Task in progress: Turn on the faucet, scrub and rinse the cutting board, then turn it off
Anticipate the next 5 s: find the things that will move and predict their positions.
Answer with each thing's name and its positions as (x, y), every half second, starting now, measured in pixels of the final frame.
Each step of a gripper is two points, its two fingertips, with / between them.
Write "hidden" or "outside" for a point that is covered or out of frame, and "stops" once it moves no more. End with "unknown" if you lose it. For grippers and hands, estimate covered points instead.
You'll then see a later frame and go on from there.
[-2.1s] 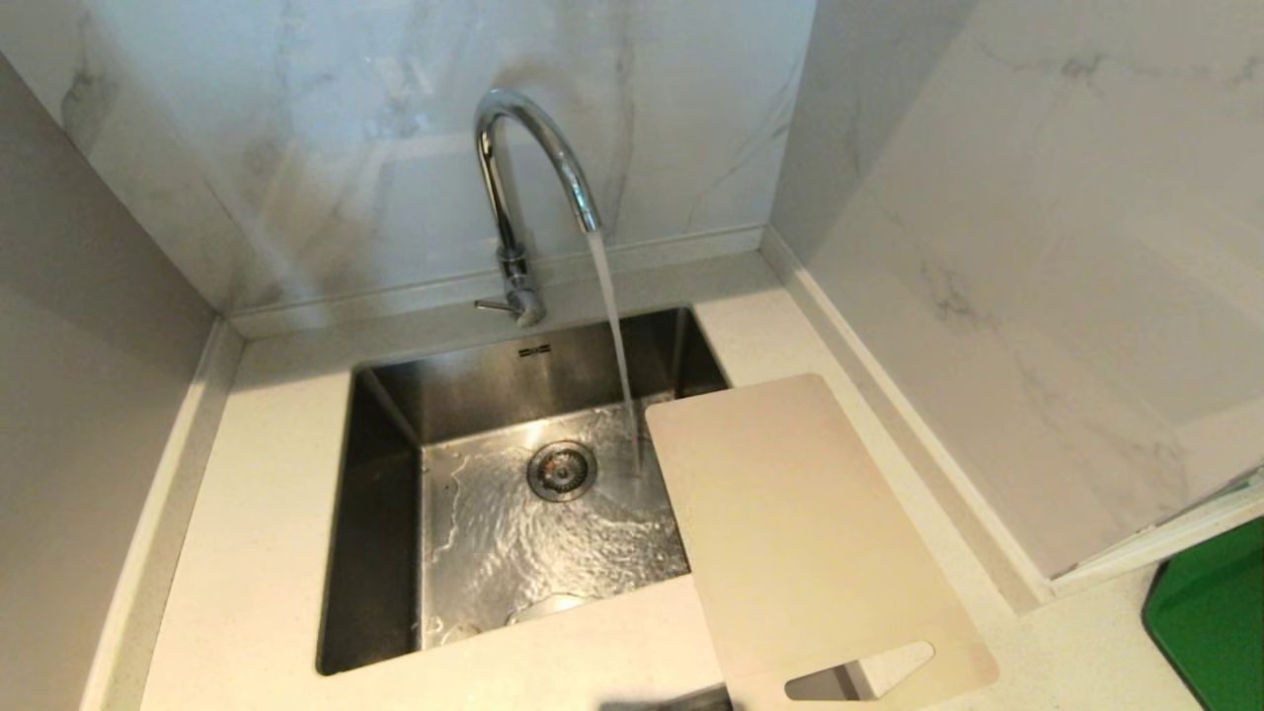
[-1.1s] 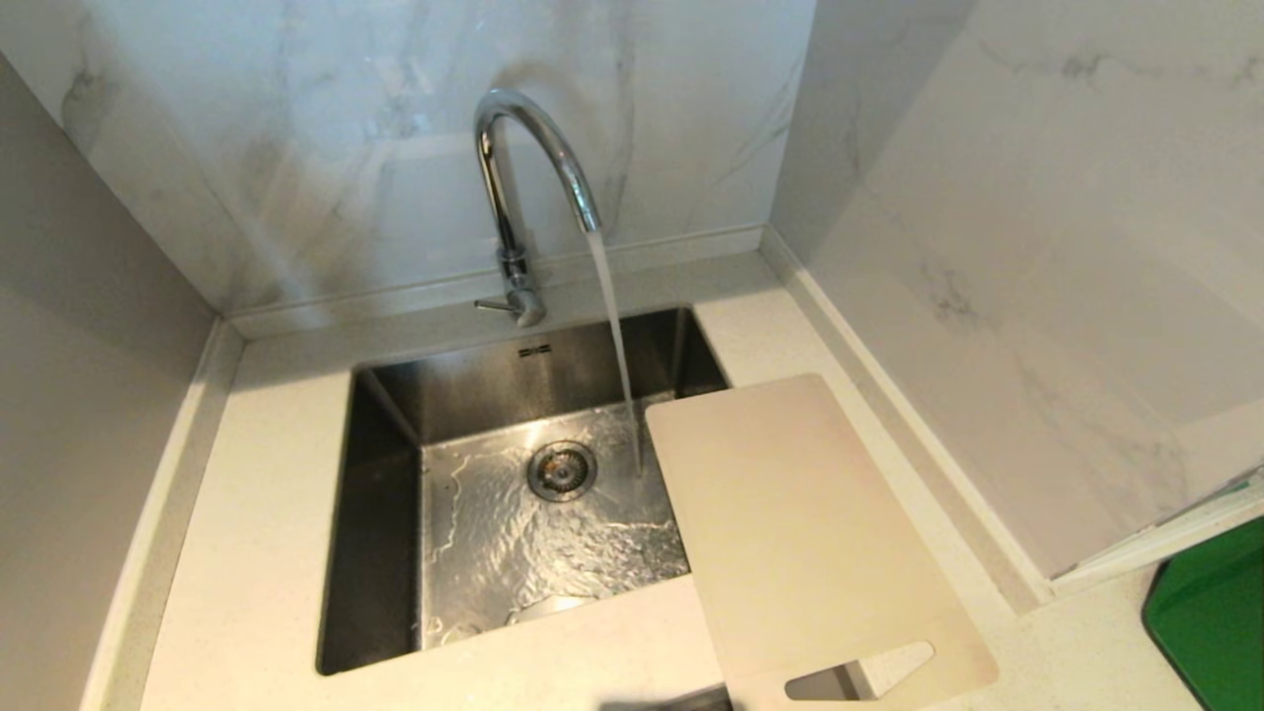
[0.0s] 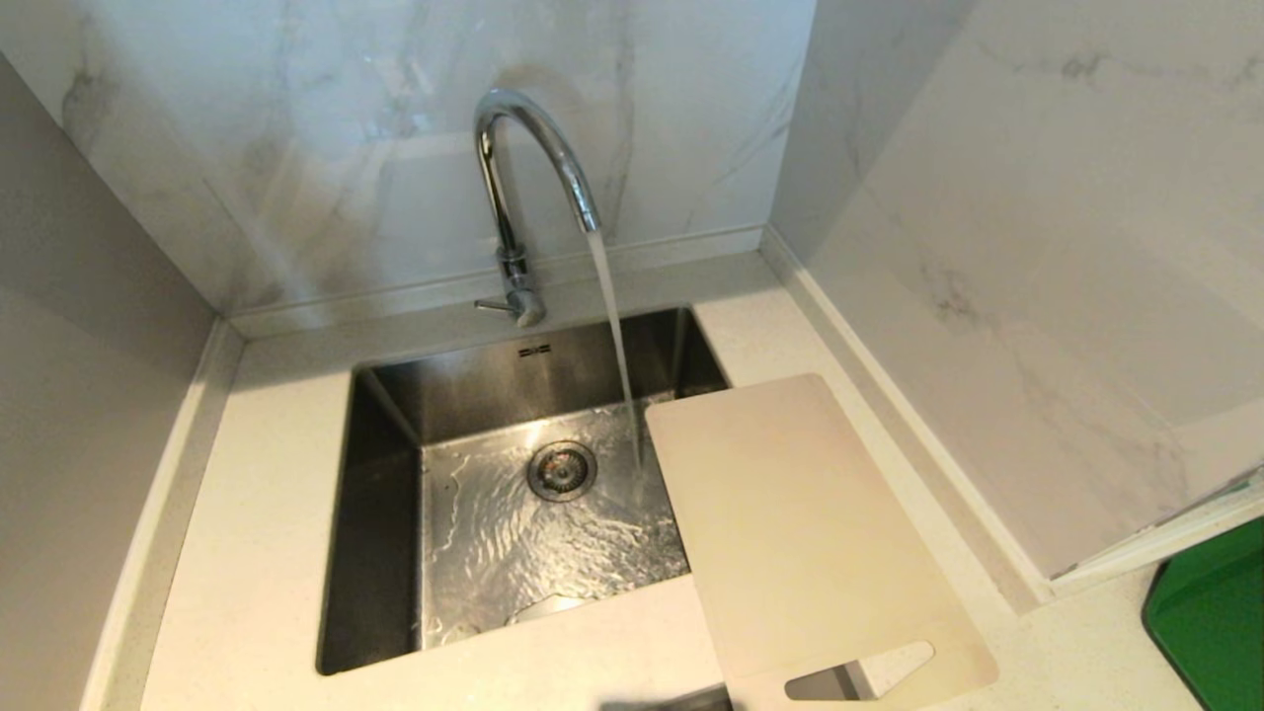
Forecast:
robot's right gripper: outside outside outside (1196, 583)/(1198, 583) (1085, 608)/(1087, 607) (984, 656)/(990, 651) (914, 704)/(964, 650) outside/(953, 633) outside/(933, 636) outside/(885, 662) outside/(852, 679)

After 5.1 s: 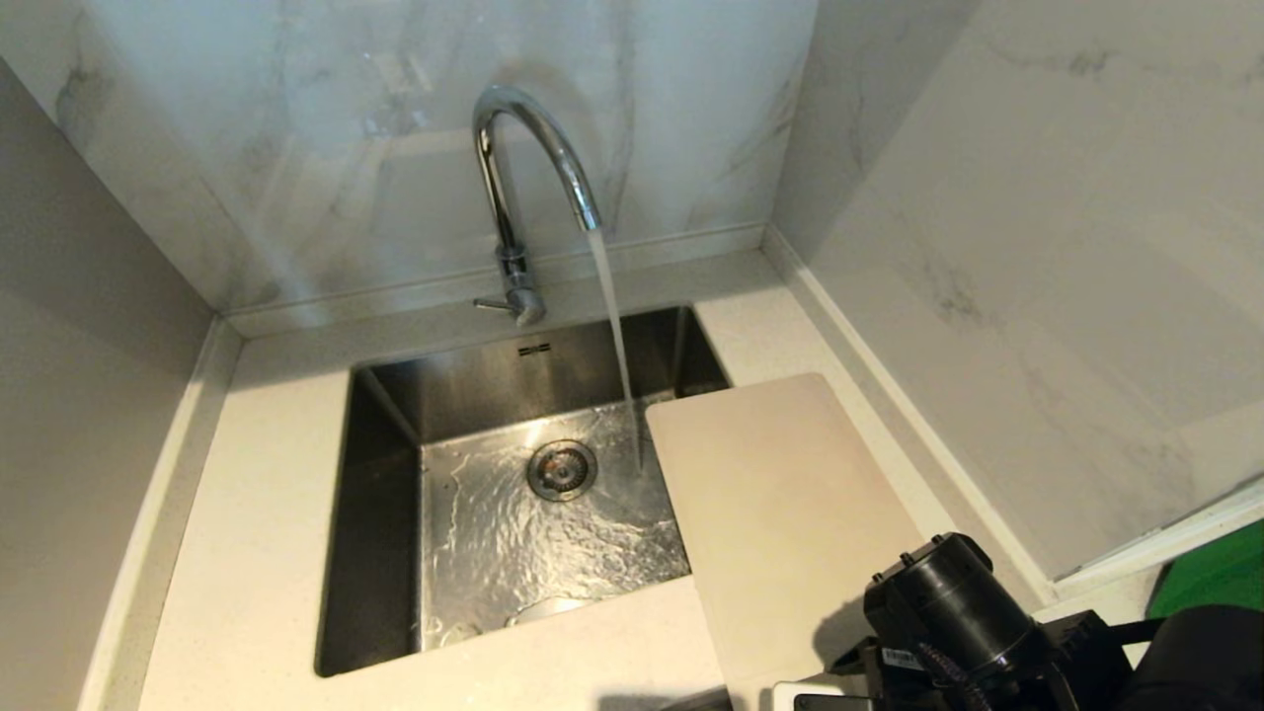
robot's right gripper: outside/(846, 678) outside/(844, 695) outside/(846, 696) outside/(836, 690) outside/(828, 682) outside/(827, 691) outside/(811, 691) outside/(813, 706) outside stops

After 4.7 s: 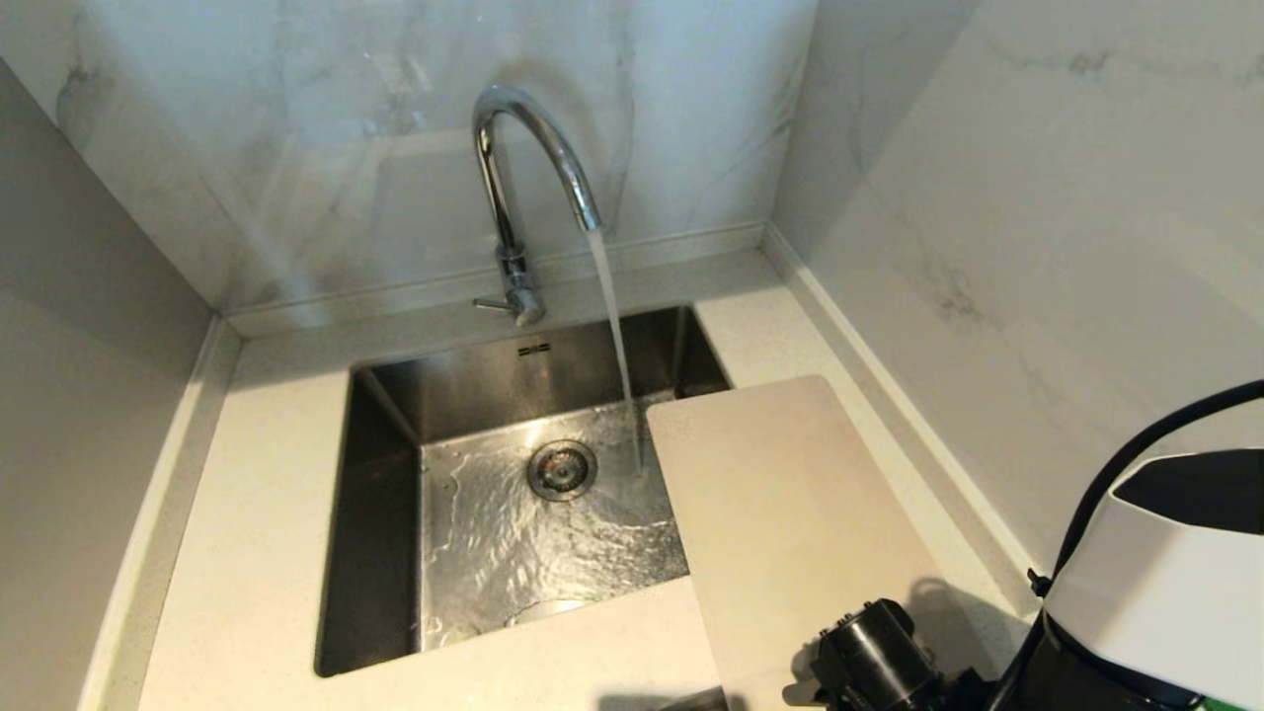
beige cutting board: (800, 549) (800, 549) (800, 549) (800, 549) (800, 549) (800, 555) (808, 568) (817, 575) (816, 569) (817, 564) (826, 560)
robot's right gripper: outside/(827, 706) outside/(827, 709) outside outside outside outside outside outside outside outside/(841, 709) outside/(851, 689)

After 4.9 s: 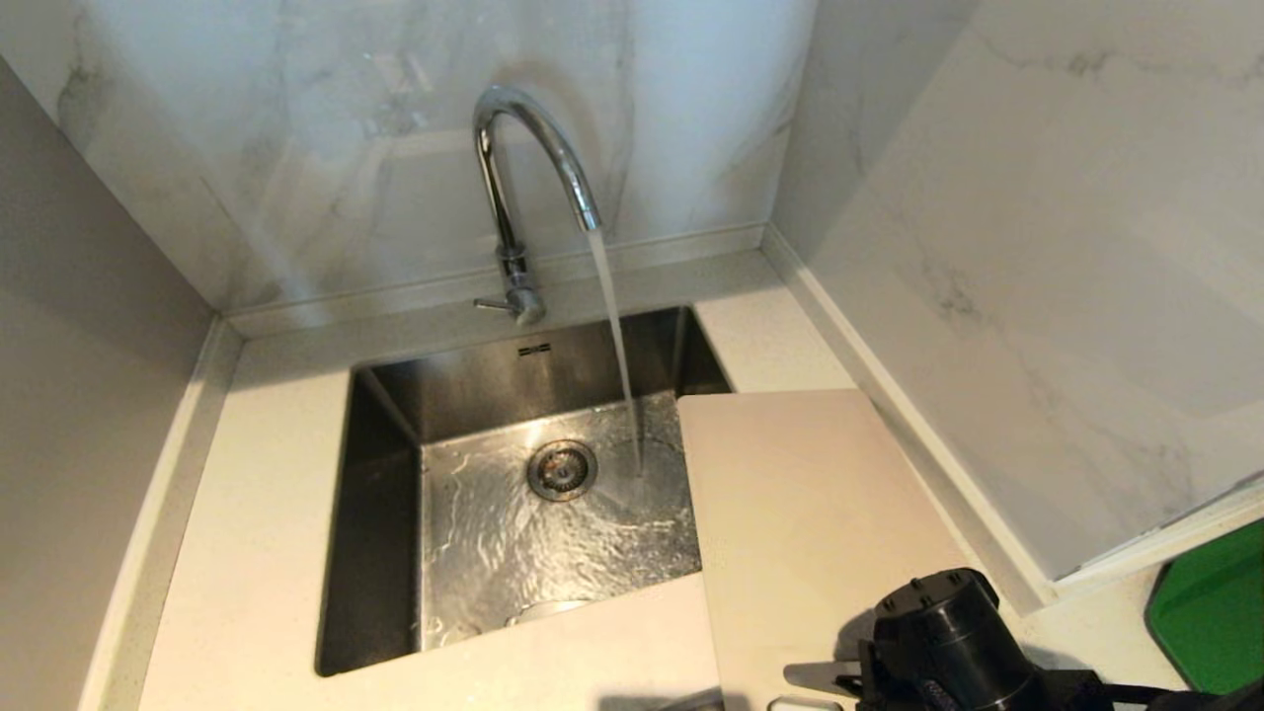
beige cutting board: (824, 561) (838, 553) (853, 547) (878, 554) (897, 551) (906, 540) (890, 521) (864, 519) (838, 532) (796, 532) (764, 526)
robot's right gripper: outside/(850, 692) (862, 685)/(860, 664) (881, 654)/(878, 636) (927, 646)/(923, 630) (946, 611)/(942, 598) (955, 591)/(952, 578) (943, 570)/(940, 558) (931, 572)/(925, 559) (919, 580)/(911, 568) (895, 565)/(886, 555) (868, 532)/(859, 524)

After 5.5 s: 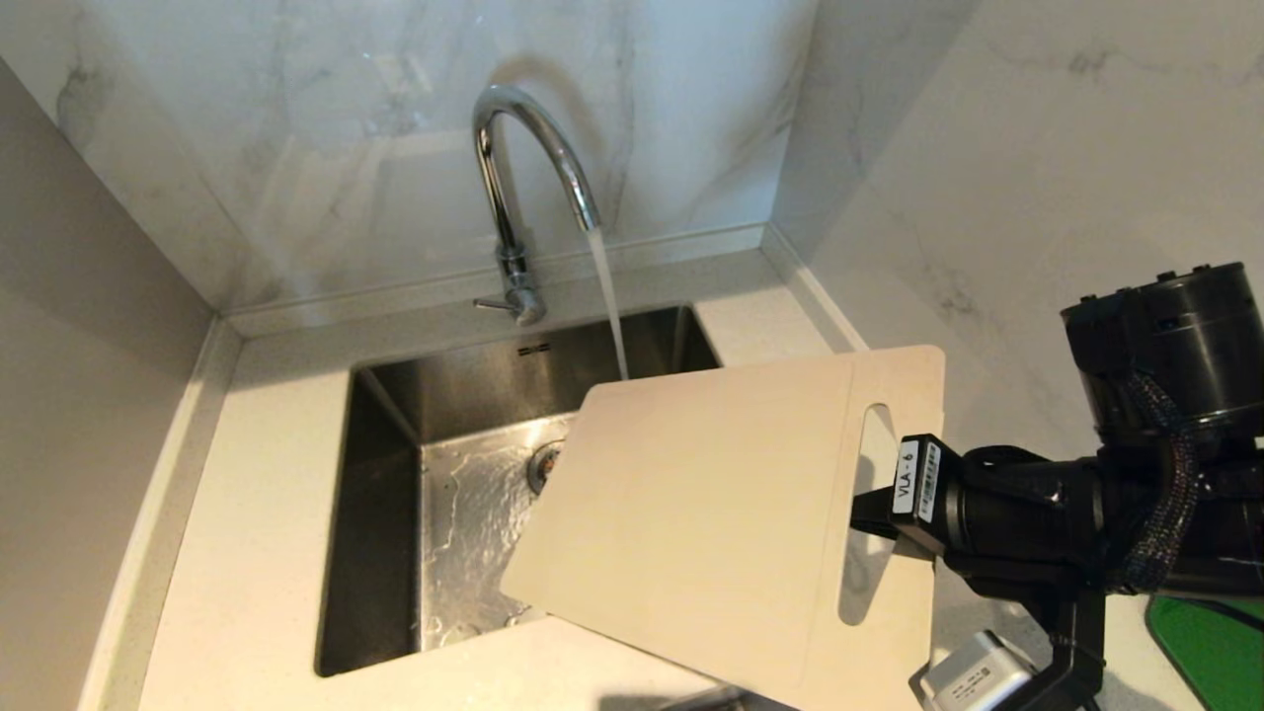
beige cutting board: (743, 519) (717, 519) (692, 518) (681, 512) (681, 502) (680, 480) (669, 451) (655, 428) (641, 414) (628, 414) (610, 414)
robot's right gripper: (849, 517)/(840, 511) (818, 503)/(809, 498) (798, 502)/(790, 497) (786, 493)/(778, 488) (786, 480)/(778, 476) (785, 456)/(777, 452) (765, 424)/(758, 421) (746, 405)/(739, 402) (735, 396)/(728, 393) (718, 394)/(711, 390) (700, 391)/(694, 388)

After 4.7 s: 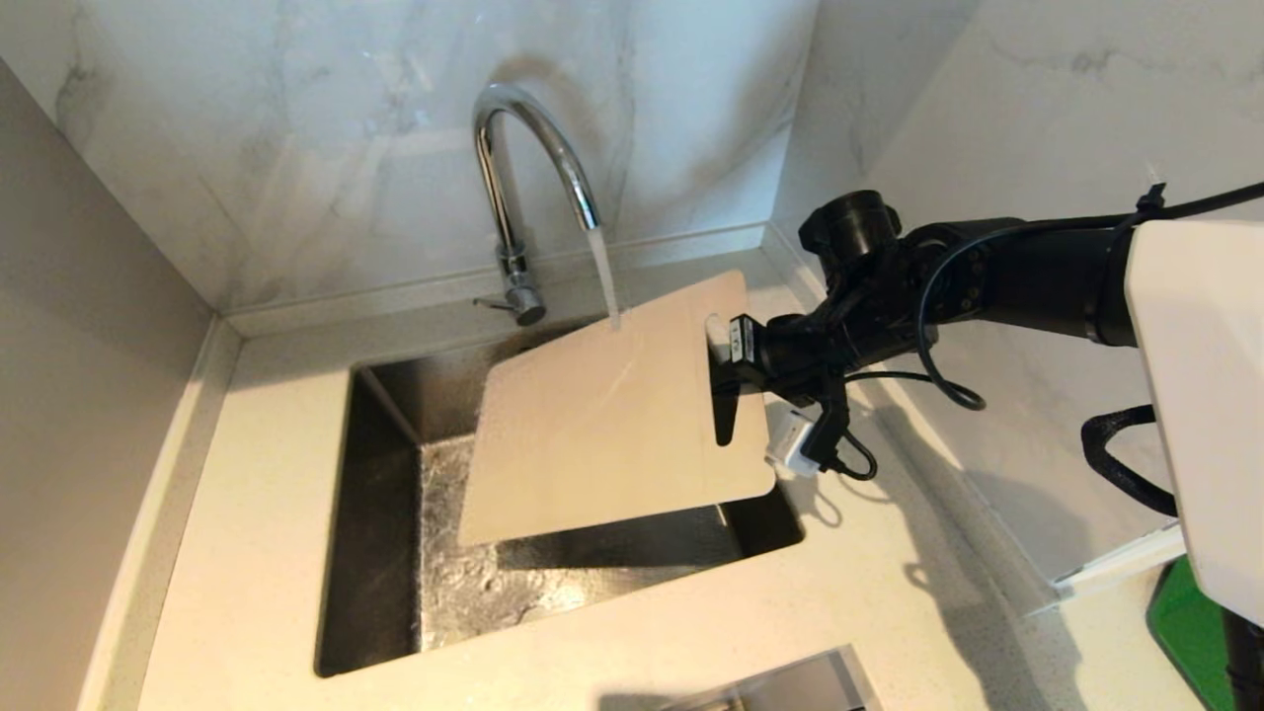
beige cutting board: (622, 419) (602, 415) (591, 407) (582, 400) (571, 401) (560, 404) (550, 422) (555, 452) (569, 479) (598, 487) (614, 500)
robot's right gripper: (710, 392)/(704, 389) (691, 386)/(686, 382) (685, 384)/(679, 381) (678, 367)/(672, 364) (670, 365)/(664, 362) (657, 378)/(651, 375) (649, 386)/(644, 383) (647, 414)/(641, 411) (660, 441)/(654, 438) (697, 444)/(691, 441) (714, 456)/(707, 453)

